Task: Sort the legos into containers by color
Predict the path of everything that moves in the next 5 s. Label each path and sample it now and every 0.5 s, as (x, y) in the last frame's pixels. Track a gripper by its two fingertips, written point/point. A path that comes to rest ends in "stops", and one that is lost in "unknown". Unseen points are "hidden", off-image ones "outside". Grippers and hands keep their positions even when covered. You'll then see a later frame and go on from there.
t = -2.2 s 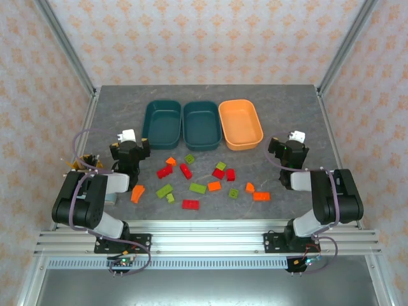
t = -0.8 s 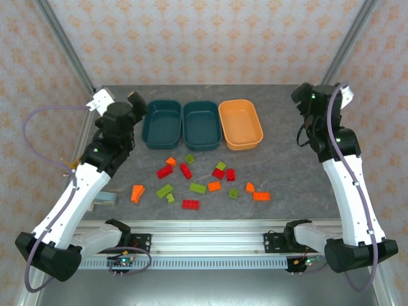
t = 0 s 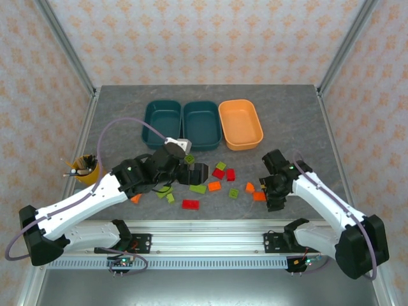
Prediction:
long orange brick: (261, 196) (261, 196) (261, 196) (264, 191) (262, 176) (246, 139) (242, 134) hidden (242, 134) stops
robot's left gripper: (182, 167)/(205, 170) (188, 170)/(211, 174) (192, 171)/(214, 176) (194, 172)/(217, 178) (199, 165)/(223, 169) (180, 140)/(202, 131) (163, 155)/(185, 144) (149, 170)/(171, 166) (152, 170)/(171, 176) (160, 168)/(171, 173) (162, 173)/(170, 175)
robot's right gripper: (264, 189)/(269, 206) (259, 185)/(262, 202) (260, 192)/(262, 206) (259, 193)/(260, 201) (266, 169)/(268, 176) (243, 133)/(248, 138) (237, 132)/(248, 137) (220, 136)/(234, 140) (215, 169)/(229, 170) stops

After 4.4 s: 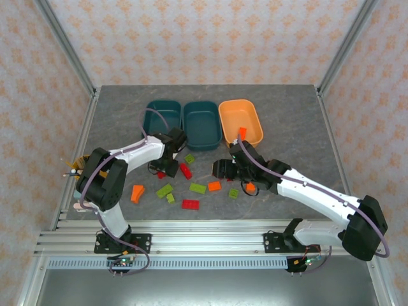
long red brick: (164, 171) (165, 172) (165, 170) (161, 139) (162, 131) stops
square green brick: (233, 193) (233, 193) (233, 193) (233, 193) (233, 193) (233, 193) (233, 193) (233, 193) hidden hidden (201, 128)
robot's left gripper: (159, 169)/(170, 173) (162, 172)/(170, 175) (163, 170)/(169, 171) (153, 131)/(159, 130) (160, 132)/(165, 132) (157, 133)/(169, 131) (150, 118)/(173, 112) (160, 169)/(182, 163) (157, 172)/(178, 165) (158, 161)/(179, 152) (150, 141)/(169, 126)
robot's right gripper: (216, 168)/(229, 169) (215, 168)/(229, 169) (216, 166)/(230, 168) (205, 144)/(219, 145) (204, 135)/(217, 138) (194, 127)/(207, 130) (221, 154)/(236, 156) (228, 192)/(242, 194) (230, 192)/(239, 194) (222, 162)/(230, 164) (202, 127)/(209, 128)

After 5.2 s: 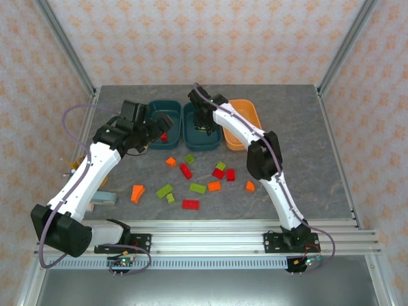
small orange sloped brick: (250, 186) (250, 186) (250, 186) (250, 186) (250, 186) (250, 187) hidden (249, 136) (250, 138) hidden hidden
robot's left gripper: (150, 140)/(168, 124) (148, 142)/(167, 127) (141, 151)/(161, 137) (156, 166)/(178, 157) (174, 176)/(197, 171) (175, 175)/(198, 170) (178, 165)/(201, 159) (183, 136)/(205, 127) (186, 138)/(208, 129) (175, 155)/(197, 146) (176, 175)/(193, 167)
robot's right gripper: (200, 127)/(207, 128) (197, 131)/(208, 132) (198, 118)/(210, 119) (234, 158)/(252, 162) (244, 181)/(261, 188) (245, 185)/(255, 190) (246, 158)/(253, 160) (248, 130)/(254, 132) (245, 137)/(255, 139) (236, 119)/(249, 122) (224, 161)/(236, 161)

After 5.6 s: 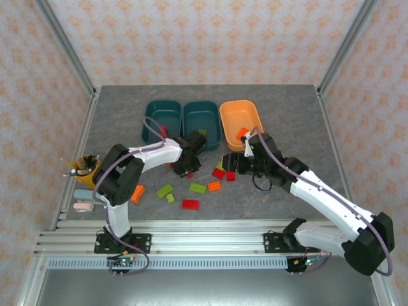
long red brick: (187, 171) (174, 147) (165, 140) (158, 138) (156, 137) (156, 137) (156, 137) (156, 137) (156, 137) (156, 137) hidden
square green brick: hidden (189, 159) (189, 159) (189, 159) (189, 159) hidden hidden hidden hidden hidden (207, 135)
robot's left gripper: (186, 174)/(192, 171) (177, 152)/(183, 150) (152, 134)/(157, 133) (150, 137)/(159, 136) (143, 127)/(158, 122) (136, 167)/(152, 156) (133, 173)/(148, 162) (134, 173)/(149, 162) (134, 175)/(149, 164) (149, 163)/(164, 152) (162, 145)/(177, 135)
robot's right gripper: (224, 162)/(235, 163) (217, 148)/(229, 149) (191, 127)/(202, 132) (188, 123)/(199, 129) (192, 140)/(205, 143) (185, 165)/(202, 163) (186, 166)/(201, 162) (186, 163)/(197, 158) (187, 161)/(193, 159) (200, 125)/(207, 125) (207, 134)/(214, 134)

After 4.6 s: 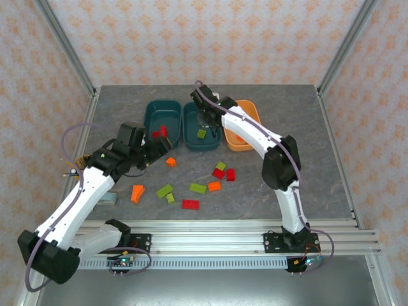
large orange sloped brick: (137, 193) (137, 193) (137, 193) (137, 193) (137, 193) (137, 193) (137, 193) hidden hidden hidden (238, 126)
robot's left gripper: (153, 157)/(168, 146) (163, 145)/(177, 135) (162, 146)/(177, 135) (146, 155)/(162, 145) (115, 180)/(131, 167) (92, 202)/(108, 188) (91, 205)/(107, 191) (92, 206)/(108, 192) (116, 196)/(130, 184) (160, 162)/(175, 153) (194, 145)/(210, 138)
robot's right gripper: (204, 121)/(211, 121) (208, 135)/(215, 135) (203, 133)/(213, 133) (196, 120)/(208, 120) (163, 171)/(179, 166) (130, 192)/(148, 190) (130, 194)/(143, 194) (136, 192)/(140, 192) (151, 168)/(155, 168) (229, 116)/(233, 117) (235, 127)/(238, 128)

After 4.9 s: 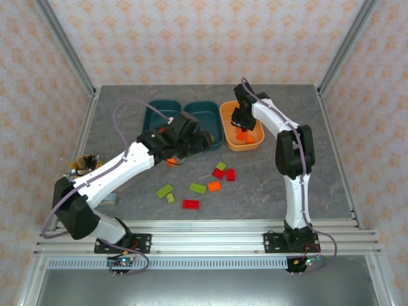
long green brick: (164, 191) (164, 191) (164, 191) (164, 191) (164, 191) (164, 191) (164, 191) (164, 192) (168, 174) (181, 157) (195, 140)
robot's left gripper: (192, 148)/(208, 141) (194, 145)/(210, 138) (177, 155)/(194, 148) (154, 188)/(172, 176) (151, 197)/(170, 184) (156, 198)/(173, 184) (156, 197)/(171, 186) (158, 196)/(170, 187) (162, 174)/(174, 166) (184, 136)/(197, 131) (199, 123)/(211, 121)
robot's right gripper: (237, 126)/(240, 127) (233, 125)/(237, 127) (231, 115)/(240, 119) (201, 177)/(215, 173) (197, 184)/(211, 179) (196, 184)/(210, 179) (196, 183)/(210, 179) (196, 183)/(210, 179) (203, 163)/(217, 162) (220, 127)/(234, 132) (223, 117)/(234, 126)

